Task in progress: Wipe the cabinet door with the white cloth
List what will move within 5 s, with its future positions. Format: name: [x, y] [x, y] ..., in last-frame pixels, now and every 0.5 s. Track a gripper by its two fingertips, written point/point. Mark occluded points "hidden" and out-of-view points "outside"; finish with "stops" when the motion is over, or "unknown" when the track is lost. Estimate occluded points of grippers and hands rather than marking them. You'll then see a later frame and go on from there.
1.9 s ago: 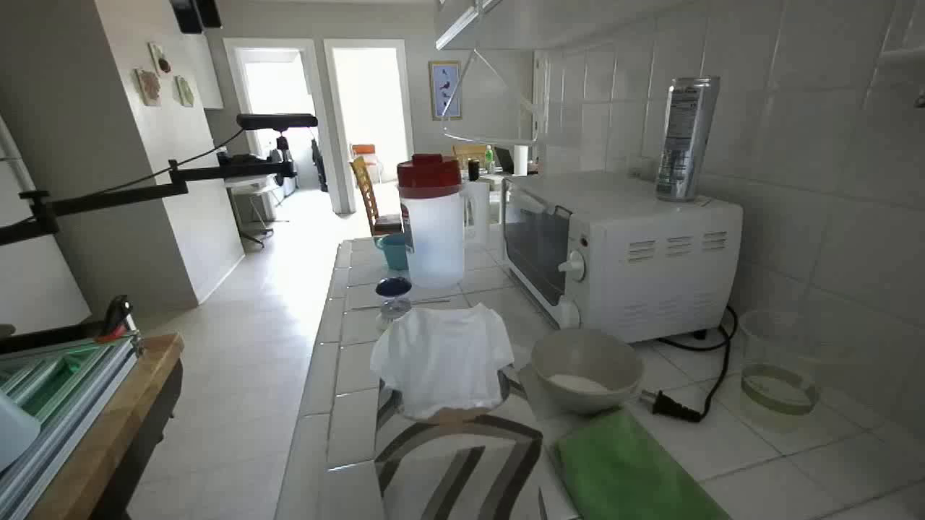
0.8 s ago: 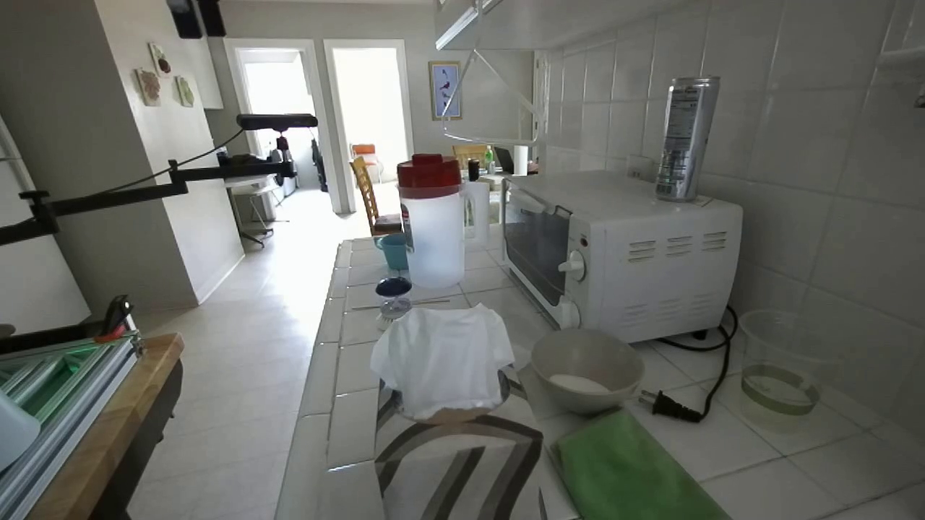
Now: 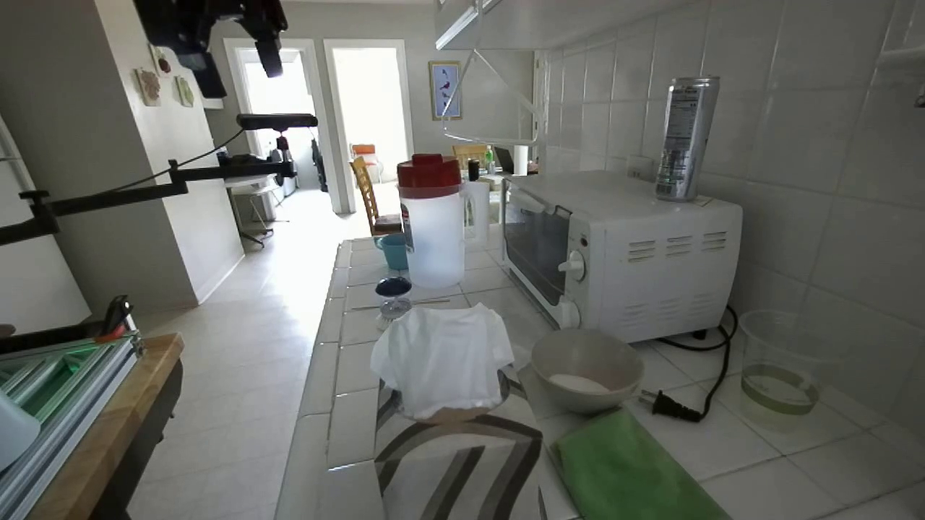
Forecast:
gripper: [218, 97]/[275, 80] [220, 116]/[279, 99] [301, 186]/[347, 154] [348, 201]/[375, 164] [351, 203]/[377, 165] [365, 252]/[389, 210] [390, 263]/[411, 217] [389, 279]/[408, 234] [384, 349]/[398, 304] [429, 333]/[434, 293] [435, 325]/[439, 286]

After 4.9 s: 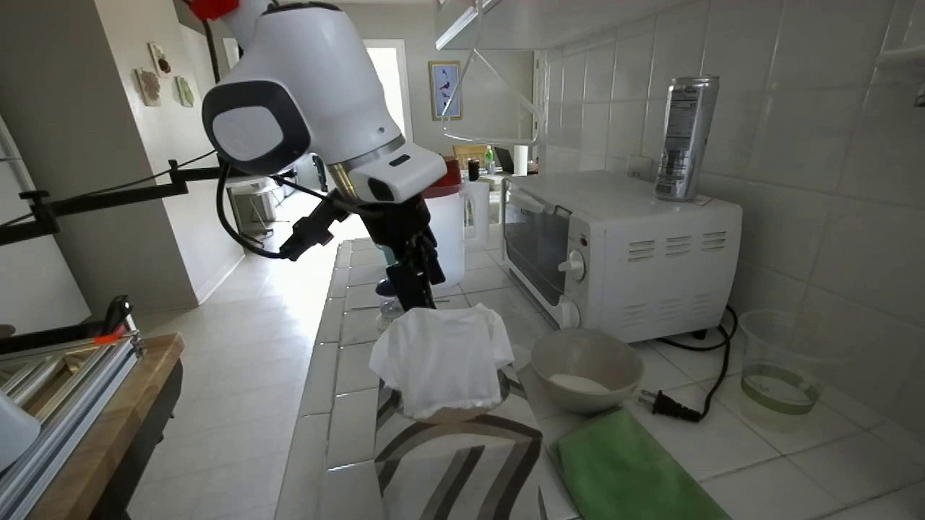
gripper: [435, 323]/[439, 285] [437, 337]/[440, 298] [458, 339]/[458, 300] [462, 359]/[462, 318] [468, 361]/[467, 331] [466, 356]/[466, 351] [479, 333]/[477, 321] [483, 321]/[477, 288] [479, 346]/[472, 306] [480, 365]/[471, 323] [490, 368]/[476, 330]

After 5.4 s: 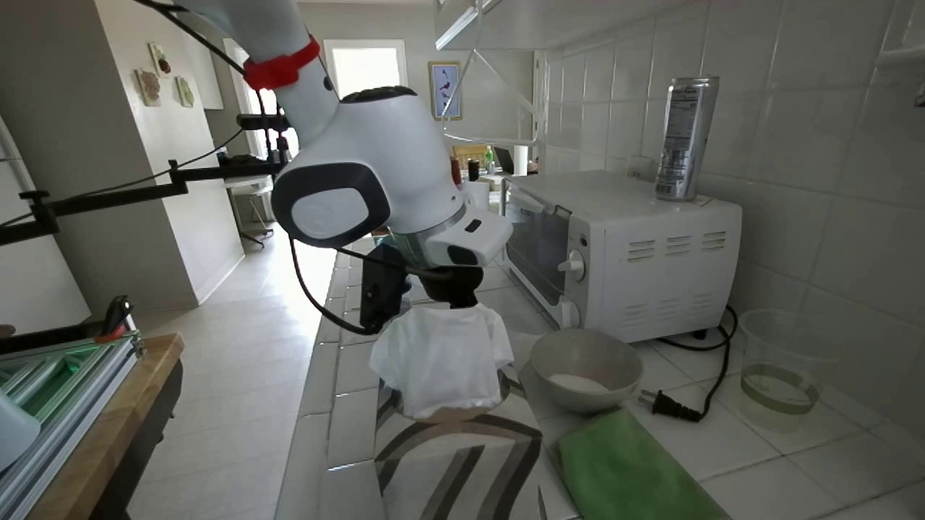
white cloth: [474, 354] [474, 354] [489, 327] [490, 294] [461, 254] [437, 230] [415, 205] [414, 182] [417, 158] [420, 135] [439, 95]
gripper: [488, 363]/[480, 343] [484, 354]/[484, 354] [491, 328]/[491, 328] [501, 277]/[501, 277] [469, 219]/[469, 218] [446, 186]/[445, 186] [423, 154]/[423, 154] [428, 111]/[428, 111] [428, 99]/[428, 99] [425, 79]/[424, 79] [434, 33]/[434, 33]

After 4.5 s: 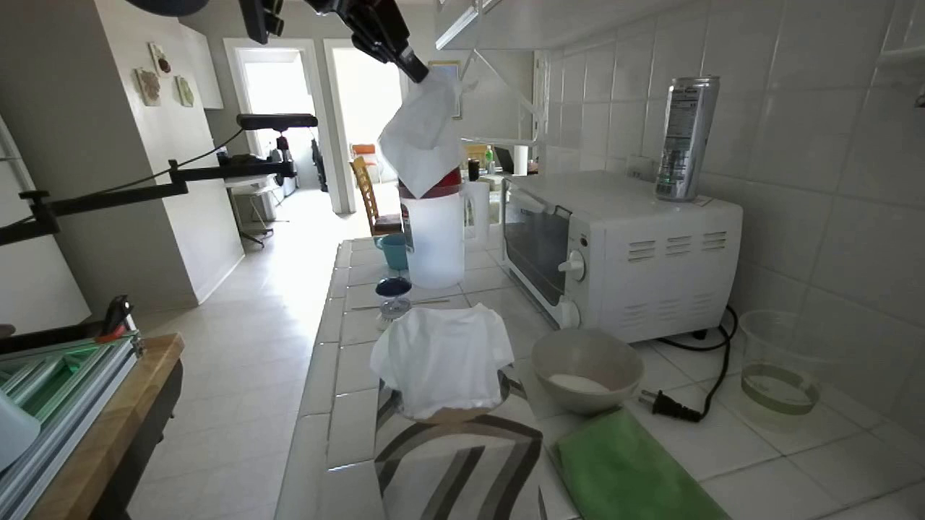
white cloth: [421, 133] [440, 92] [457, 52] [461, 20] [470, 4] [483, 3] hidden hidden hidden hidden hidden
gripper: [424, 77]/[424, 77] [435, 29]/[435, 29] outside outside outside outside outside outside outside outside outside

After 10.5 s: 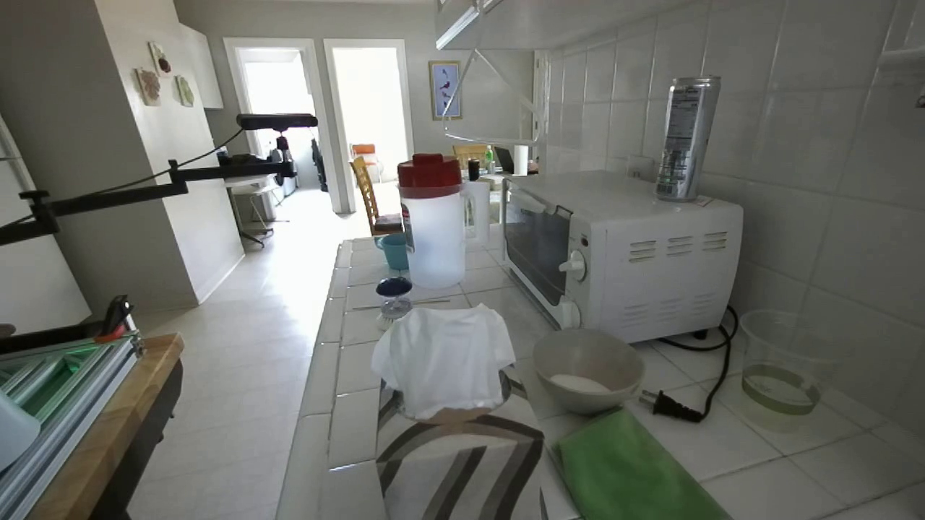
white cloth: hidden hidden hidden hidden hidden hidden [499, 10] [468, 28] [445, 61] [402, 108] [377, 143]
gripper: outside outside outside outside outside outside outside outside outside [424, 41]/[424, 41] [405, 77]/[405, 77]

